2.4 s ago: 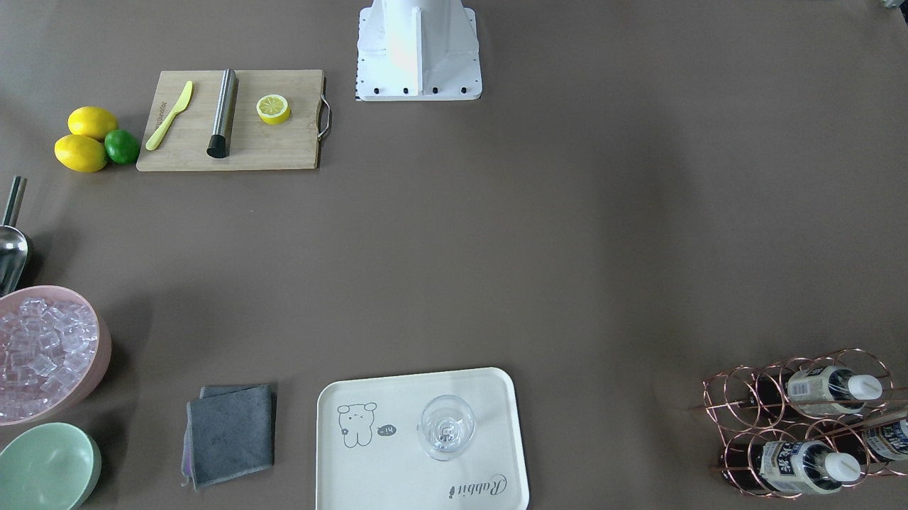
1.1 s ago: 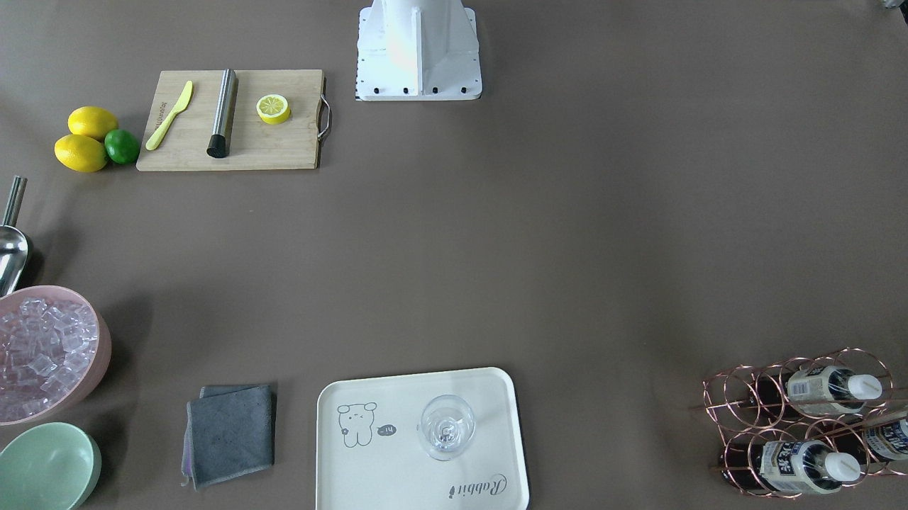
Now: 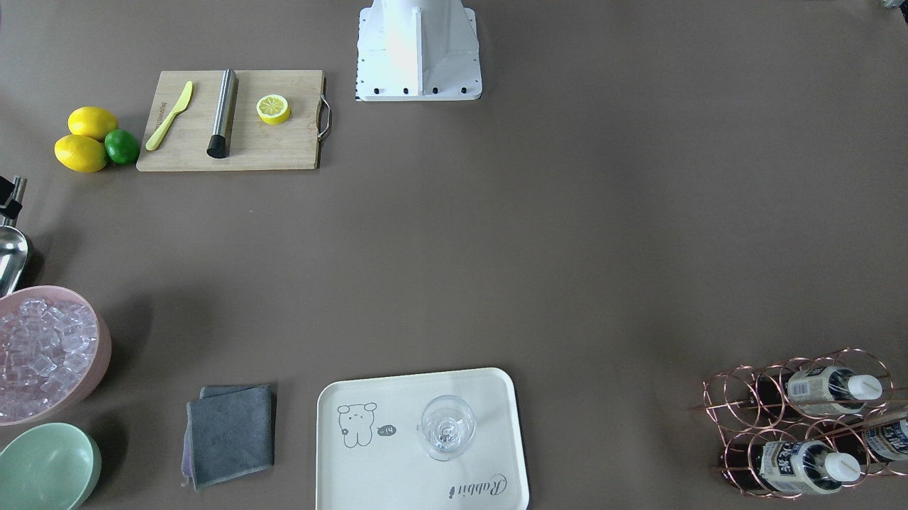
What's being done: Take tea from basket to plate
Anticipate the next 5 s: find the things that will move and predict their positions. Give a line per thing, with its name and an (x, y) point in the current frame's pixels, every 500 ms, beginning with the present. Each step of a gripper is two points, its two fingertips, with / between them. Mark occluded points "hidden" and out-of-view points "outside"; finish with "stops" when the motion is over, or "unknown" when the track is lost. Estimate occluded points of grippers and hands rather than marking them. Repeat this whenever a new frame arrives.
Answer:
copper wire basket: (809, 424) (809, 424) (809, 424) (810, 424) (810, 419) (807, 395) (767, 323) (682, 257) (580, 220) (478, 183) (433, 167)
tea bottle with white cap: (787, 466) (787, 466) (788, 466) (788, 468) (789, 463) (789, 439) (741, 364) (646, 293) (538, 250) (429, 207) (384, 192)
tea bottle with white cap: (816, 391) (816, 391) (816, 391) (817, 393) (819, 387) (819, 359) (774, 286) (684, 222) (579, 187) (474, 152) (429, 138)
tea bottle with white cap: (877, 442) (877, 442) (877, 442) (878, 444) (881, 438) (886, 410) (853, 336) (765, 269) (651, 232) (537, 195) (490, 180)
robot's left gripper: outside outside outside outside outside outside outside (826, 182)/(811, 166) (637, 136)/(630, 122) (482, 102)/(479, 88) (415, 90)/(412, 77)
robot's right gripper: (15, 212)/outside (39, 220)/outside (42, 217)/outside (36, 216)/outside (34, 216)/outside (31, 217)/outside (31, 218)/outside (29, 217)/outside (27, 217)/outside (26, 217)/outside outside

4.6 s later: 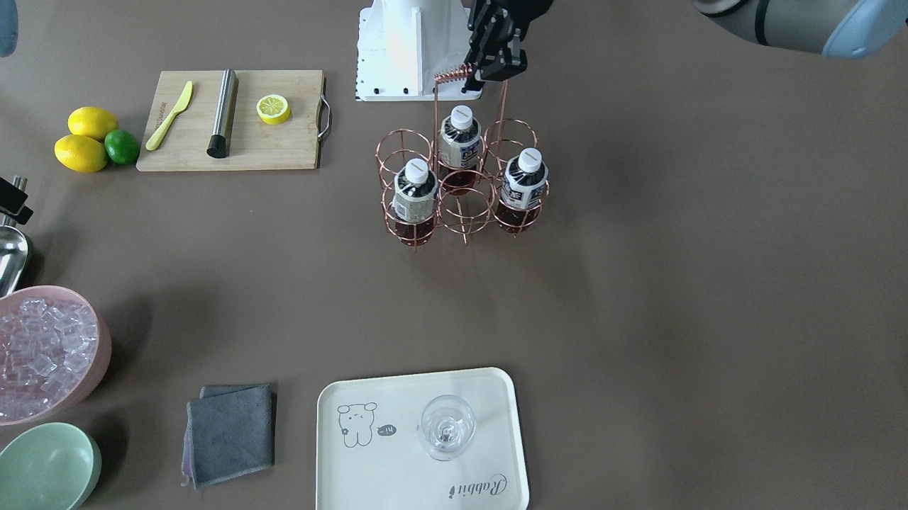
copper wire basket: (463, 177) (428, 165) (393, 153) stops
tea bottle with white cap: (413, 201) (379, 190) (346, 179) (340, 176) (341, 176) (341, 176) (342, 176) (342, 176) (342, 176) (339, 170) (337, 163)
tea bottle with white cap: (458, 147) (424, 137) (390, 126) stops
tea bottle with white cap: (521, 190) (485, 179) (450, 167) stops
robot's left gripper: (466, 97)/(463, 83) (411, 90)/(409, 77) (394, 93)/(392, 80) (394, 94)/(392, 81) (395, 95)/(393, 82) (396, 96)/(394, 84) (397, 97)/(395, 85) stops
robot's right gripper: (25, 217)/outside outside (46, 222)/outside (153, 207)/(97, 186) (261, 176)/(209, 166) (317, 166)/(269, 151) (364, 157)/(315, 143) (377, 161)/(330, 148) (371, 164)/(331, 152) (369, 157)/(343, 149) (355, 149)/(335, 142)

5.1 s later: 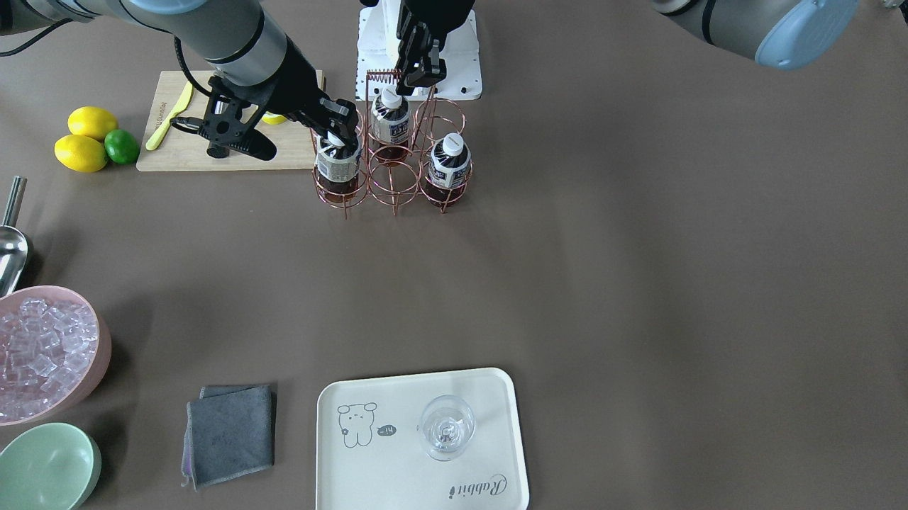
copper wire basket: (392, 153) (392, 153) (405, 161) (420, 171) (435, 180) (568, 248) (676, 271) (780, 288) (783, 290) (798, 325) (805, 367)
tea bottle with white cap: (336, 162) (318, 143) (321, 215) (326, 294) (330, 373) (339, 411) (351, 421) (363, 428) (361, 427) (356, 423) (353, 421)
tea bottle with white cap: (389, 126) (389, 126) (404, 133) (421, 141) (438, 148) (567, 211) (677, 236) (785, 255) (796, 260) (817, 295) (824, 334)
tea bottle with white cap: (447, 170) (447, 170) (466, 178) (487, 187) (507, 195) (649, 250) (757, 284) (860, 315) (860, 328) (875, 365) (883, 403)
robot's left gripper: (401, 102)/(398, 90) (401, 101)/(398, 89) (405, 98)/(402, 85) (427, 90)/(424, 77) (490, 108)/(484, 94) (632, 144)/(622, 130) (825, 176)/(811, 162) outside outside outside outside
robot's right gripper: (351, 143)/(331, 136) (321, 116)/(300, 110) (319, 133)/(296, 128) (341, 267)/(314, 260) (338, 358)/(312, 352) (344, 393)/(318, 388) (369, 407)/(343, 404) (375, 409)/(349, 407) (377, 405)/(342, 404) (351, 365)/(282, 372) (177, 310)/(100, 325)

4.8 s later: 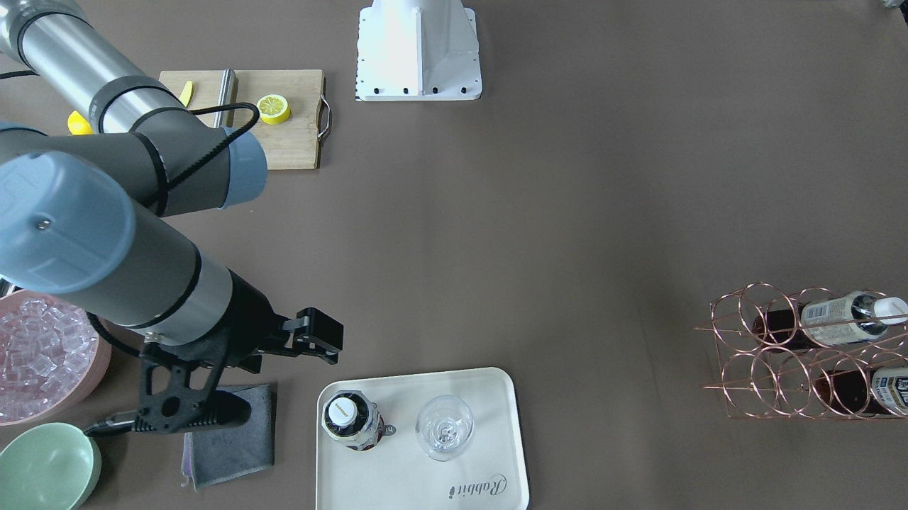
copper wire basket: (809, 351) (795, 400) (796, 409) stops
tea bottle with white cap: (831, 320) (808, 364) (808, 375) (806, 378) (801, 374) stops
tea bottle with white cap: (887, 391) (875, 431) (876, 438) (876, 441) (871, 437) stops
robot's right gripper: (245, 330)/(170, 342) (13, 243)/outside outside outside outside outside outside outside outside outside outside

